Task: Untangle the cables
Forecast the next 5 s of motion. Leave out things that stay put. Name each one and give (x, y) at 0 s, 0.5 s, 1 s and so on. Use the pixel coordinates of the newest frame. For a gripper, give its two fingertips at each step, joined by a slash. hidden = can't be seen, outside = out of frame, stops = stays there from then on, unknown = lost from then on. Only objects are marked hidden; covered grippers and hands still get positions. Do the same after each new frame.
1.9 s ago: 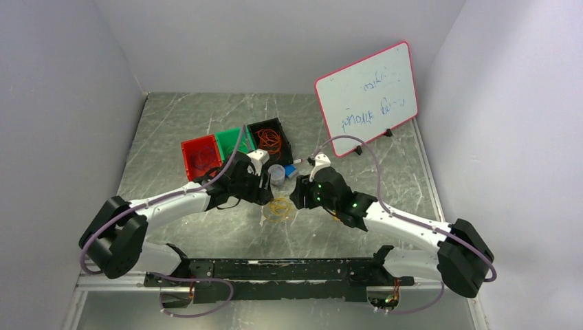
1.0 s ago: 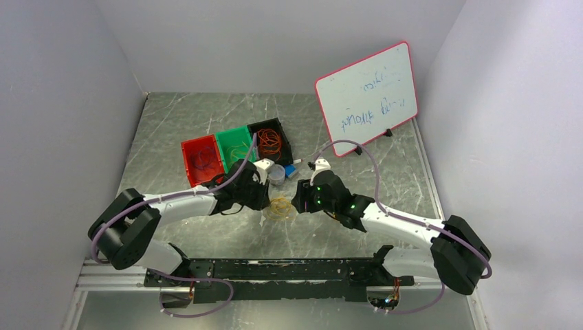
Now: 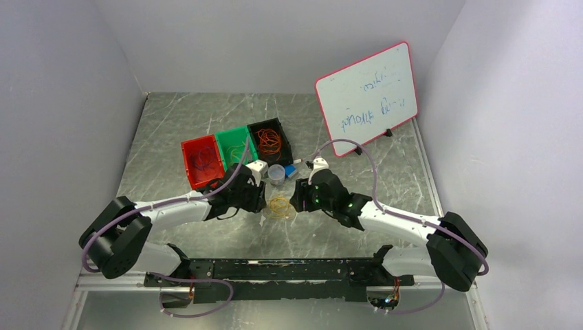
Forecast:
yellow cable: (280, 206) (280, 206) (280, 205) (276, 196) (273, 189) (275, 178) (272, 165) (268, 161) (260, 155) (243, 151) (226, 147)
robot's left gripper: (259, 201)/(266, 205) (262, 201)/(268, 204) (268, 199)/(269, 199) (266, 181)/(266, 181) (265, 173)/(265, 173) (267, 167)/(267, 167) (252, 144)/(253, 144) (245, 142)/(245, 143) (238, 133)/(239, 133) (221, 114)/(222, 114) (219, 111)/(220, 111)
robot's right gripper: (291, 200)/(303, 197) (290, 200)/(302, 196) (290, 199)/(302, 196) (287, 196)/(300, 192) (275, 182)/(290, 173) (277, 171)/(288, 169) (298, 178)/(304, 178) (303, 182)/(308, 182) (309, 189)/(320, 189) (317, 193)/(328, 195) (316, 193)/(328, 194)

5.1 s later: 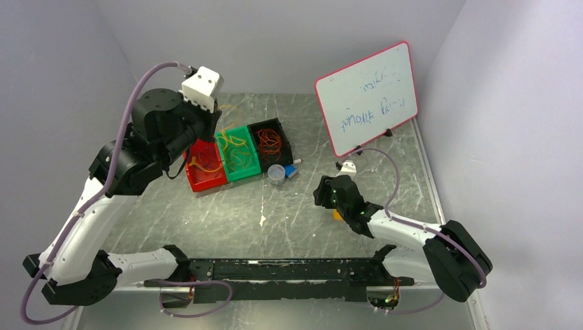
yellow cable: (222, 146) (237, 152) (235, 148) (235, 149) (238, 154) (238, 155) (238, 153) (237, 151) (239, 156) stops
robot's left gripper: (221, 111)/(222, 111) (213, 98)/(213, 98) (217, 104)/(217, 104) (221, 113)/(221, 113) (229, 135)/(229, 135) (233, 148)/(234, 148) (227, 132)/(228, 132) (223, 124)/(224, 124) (233, 144)/(233, 144) (236, 152)/(237, 152) (226, 130)/(238, 132)

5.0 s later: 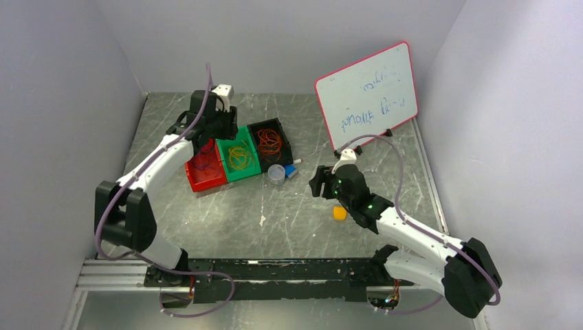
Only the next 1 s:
robot's left gripper: (225, 128)/(237, 131) (198, 132)/(222, 135) (171, 166)/(196, 158)
robot's right gripper: (311, 181)/(327, 180) (330, 153)/(358, 154) (355, 163)/(383, 170)

